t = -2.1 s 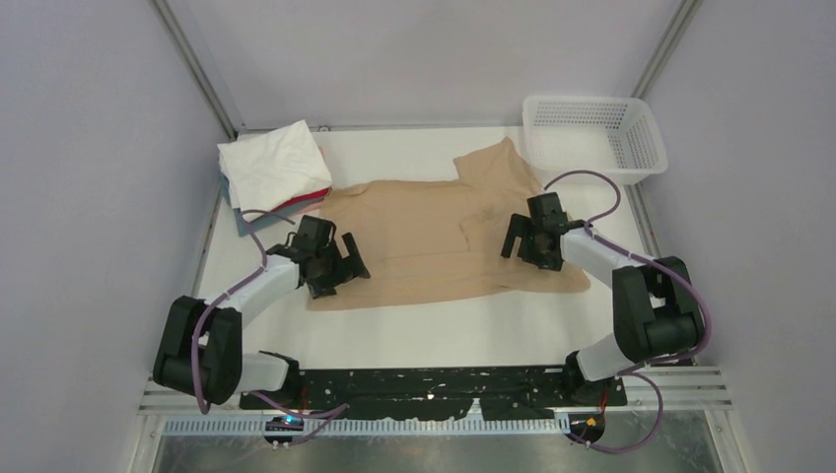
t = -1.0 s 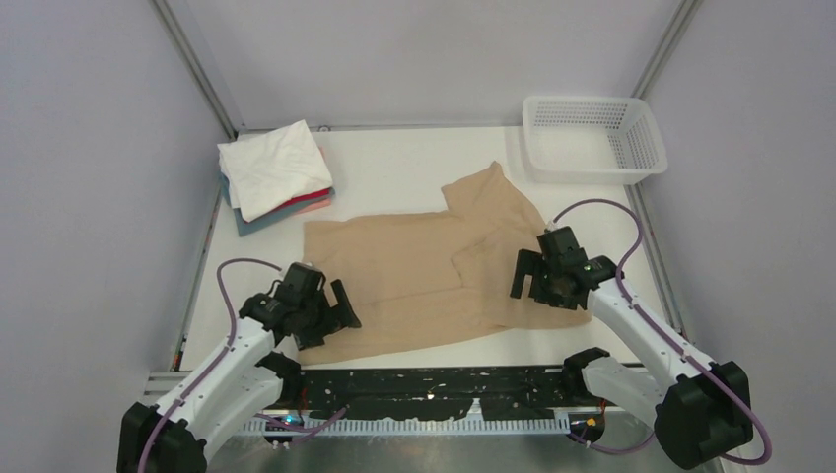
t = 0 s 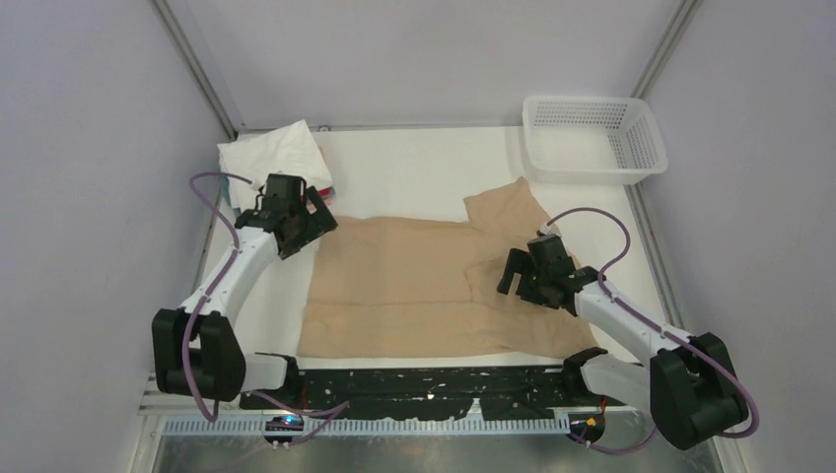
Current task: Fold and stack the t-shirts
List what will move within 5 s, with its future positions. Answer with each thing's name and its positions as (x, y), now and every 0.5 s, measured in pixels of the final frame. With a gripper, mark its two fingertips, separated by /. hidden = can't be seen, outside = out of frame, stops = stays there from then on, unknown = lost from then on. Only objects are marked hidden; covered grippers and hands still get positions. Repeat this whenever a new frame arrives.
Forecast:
robot's left gripper: (300, 248)/(333, 227) (312, 216)/(342, 198) (323, 217)/(348, 197) (333, 216)/(350, 202) (342, 216)/(346, 213) (341, 222)/(342, 221) stops
robot's right gripper: (499, 288)/(533, 299) (505, 253)/(540, 262) (506, 247)/(541, 255) (509, 244)/(544, 252) (508, 243)/(544, 251) (507, 213)/(544, 219) (491, 166)/(524, 166) (498, 185)/(530, 179) (510, 199)/(533, 195) (512, 204)/(528, 203) (516, 205)/(521, 205)

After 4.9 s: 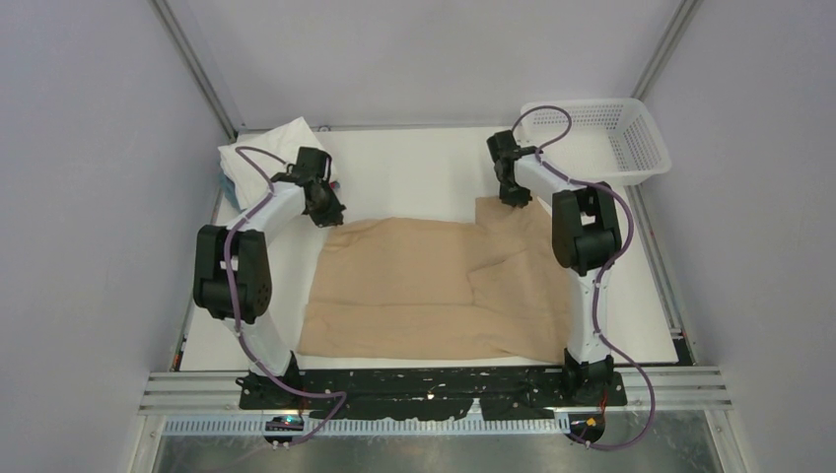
tan t-shirt: (447, 284) (448, 287) (449, 299) (449, 306) (448, 309) (447, 311) (447, 311) (447, 311) (447, 311) (446, 310) (434, 287)
robot's left gripper: (341, 222)/(342, 222) (339, 232)/(339, 232) (330, 254)/(331, 254) (320, 267)/(321, 267) (318, 278)/(319, 278) (300, 306)/(325, 291) (318, 291)/(351, 273) (331, 294)/(362, 277) (316, 288)/(350, 272) (336, 282)/(370, 269) (349, 298)/(382, 286)
robot's right gripper: (516, 205)/(521, 205) (525, 204)/(526, 204) (529, 214)/(530, 214) (542, 227)/(543, 227) (539, 246)/(541, 247) (533, 292)/(560, 300) (502, 261)/(539, 268) (487, 276)/(520, 282) (477, 332)/(505, 326) (496, 307)/(531, 312) (493, 272)/(526, 285)

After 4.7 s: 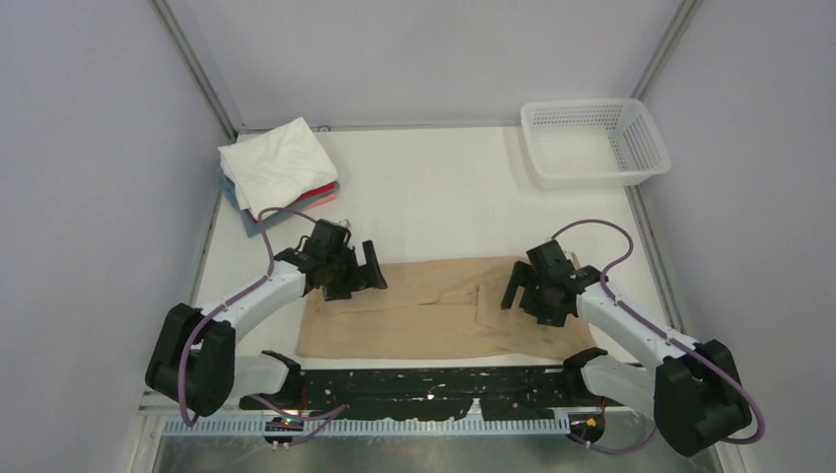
tan t-shirt: (445, 310) (425, 271) (412, 250) (414, 247) (414, 247) (415, 246) (415, 246) (417, 252) (420, 241) (421, 219) (422, 213)
robot's left gripper: (352, 294)/(385, 284) (345, 301)/(378, 287) (395, 306)/(426, 292) (376, 302)/(413, 296) (341, 333)/(372, 333) (362, 338)/(363, 338) (365, 342)/(366, 342) (368, 352)/(369, 352) (379, 302)/(380, 302) (380, 241)/(381, 241) (385, 221)/(386, 221)
robot's right gripper: (504, 307)/(538, 320) (465, 217)/(496, 226) (416, 155)/(440, 165) (411, 137)/(440, 139) (452, 266)/(487, 255) (442, 336)/(471, 314) (440, 361)/(455, 347) (450, 366)/(451, 365) (450, 304)/(451, 303) (458, 238)/(459, 238) (466, 223)/(468, 223)

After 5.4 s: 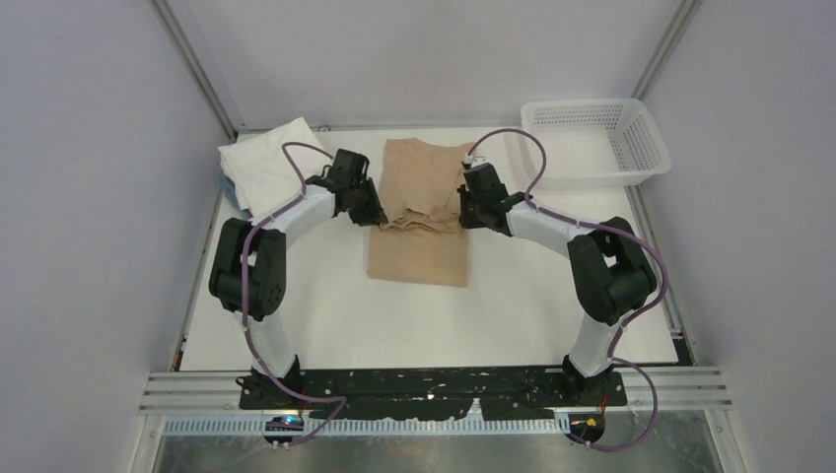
tan t-shirt: (422, 212) (422, 212) (422, 212) (422, 212) (423, 212) (425, 212) (425, 212) (424, 212) (423, 212) (423, 215) (423, 240)
robot's left gripper: (381, 221)/(386, 219) (351, 224)/(383, 210) (333, 291)/(365, 275) (338, 290)/(368, 274) (363, 275)/(376, 267) (378, 270)/(379, 270) (378, 271)/(379, 271) (377, 272)/(378, 272) (377, 272)/(378, 272) (377, 273)/(378, 272) (370, 295)/(371, 295)
robot's right gripper: (462, 219)/(466, 219) (447, 209)/(480, 208) (395, 246)/(421, 237) (409, 187)/(439, 183) (448, 227)/(481, 224) (461, 229)/(496, 228) (472, 264)/(506, 261) (462, 293)/(493, 288) (455, 289)/(471, 285) (460, 282)/(463, 282) (452, 314)/(454, 313)

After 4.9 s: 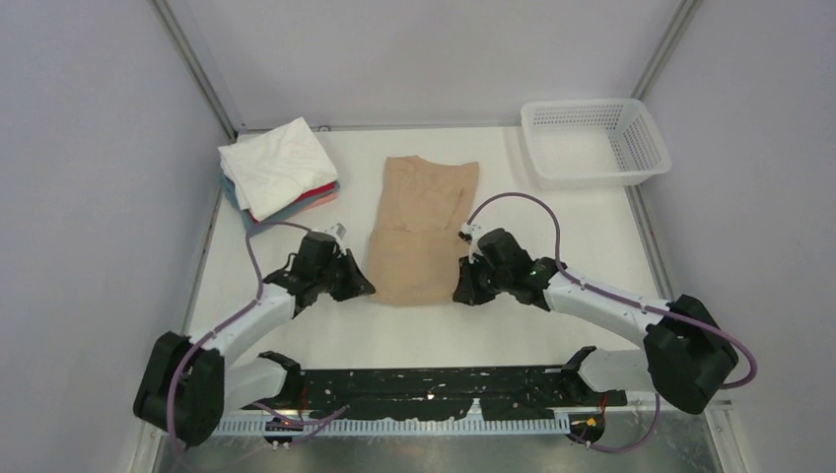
tan t-shirt: (422, 233) (427, 275) (430, 260) (428, 257) (432, 254) stops
robot's left gripper: (372, 289)/(373, 288) (360, 307)/(361, 307) (363, 267)/(364, 267) (378, 223)/(379, 223) (396, 208)/(396, 208) (375, 199)/(402, 189) (397, 248)/(427, 242) (392, 264)/(421, 257) (384, 257)/(418, 252) (400, 209)/(430, 199) (399, 221)/(426, 207)
robot's right gripper: (454, 299)/(457, 298) (459, 339)/(460, 337) (470, 289)/(472, 288) (480, 251)/(482, 251) (486, 235)/(488, 235) (475, 205)/(502, 214) (447, 208)/(472, 217) (447, 204)/(474, 213) (457, 189)/(486, 195) (447, 272)/(467, 278) (450, 280)/(472, 284)

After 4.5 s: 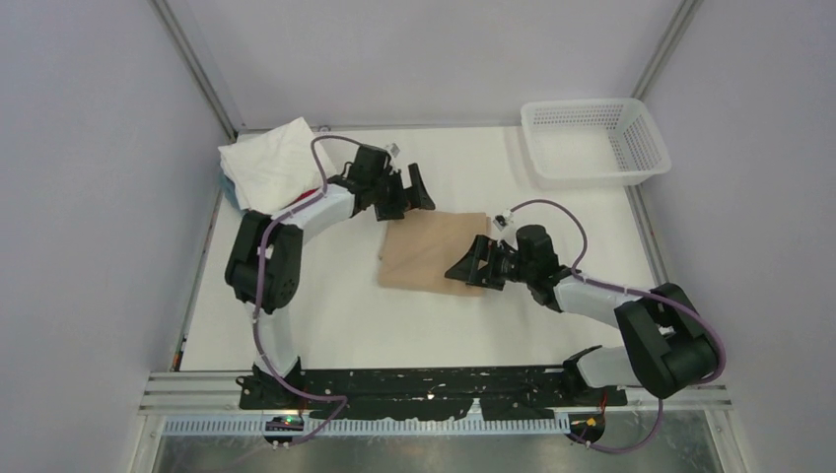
tan t-shirt: (434, 251) (434, 251) (434, 251) (434, 251) (439, 247) (402, 190) (355, 162) (327, 130) (301, 111) (285, 120) (291, 115)
robot's left gripper: (405, 215)/(433, 205) (400, 220)/(427, 206) (376, 217)/(406, 206) (382, 248)/(409, 240) (402, 240)/(403, 240) (373, 174)/(375, 174) (328, 149)/(329, 149) (306, 116)/(308, 116) (280, 99)/(282, 99) (265, 117)/(267, 116) (279, 108)/(281, 108)
robot's right gripper: (446, 274)/(466, 279) (451, 280)/(473, 283) (473, 247)/(499, 247) (485, 256)/(514, 258) (489, 259)/(519, 262) stops

